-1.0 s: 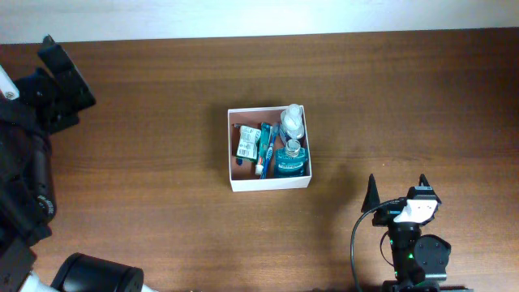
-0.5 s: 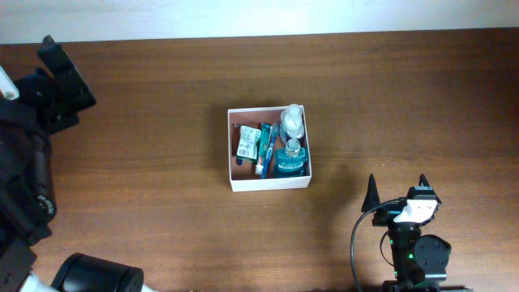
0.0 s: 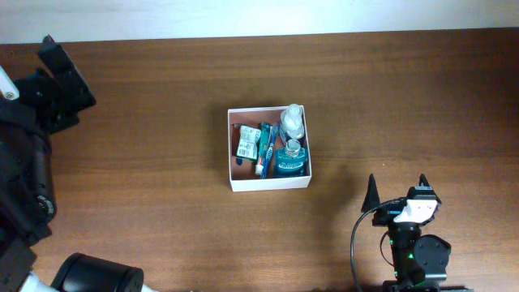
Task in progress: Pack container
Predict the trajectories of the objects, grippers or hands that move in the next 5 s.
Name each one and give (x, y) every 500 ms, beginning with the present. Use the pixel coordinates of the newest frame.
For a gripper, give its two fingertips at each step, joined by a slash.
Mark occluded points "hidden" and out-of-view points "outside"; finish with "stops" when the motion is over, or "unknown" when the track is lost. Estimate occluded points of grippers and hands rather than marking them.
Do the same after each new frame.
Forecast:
robot's left gripper: outside/(55, 48) outside/(55, 48) outside/(55, 48) outside/(55, 50) outside outside outside outside/(61, 111) (86, 66)/(150, 56) (112, 107)/(166, 101) (94, 149)/(146, 142)

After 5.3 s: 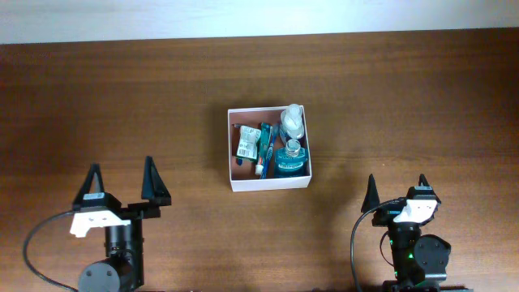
robot's left gripper: (97, 163)/(147, 156) (109, 172)/(156, 167) (117, 178)/(162, 174) (133, 185)/(176, 182) stops

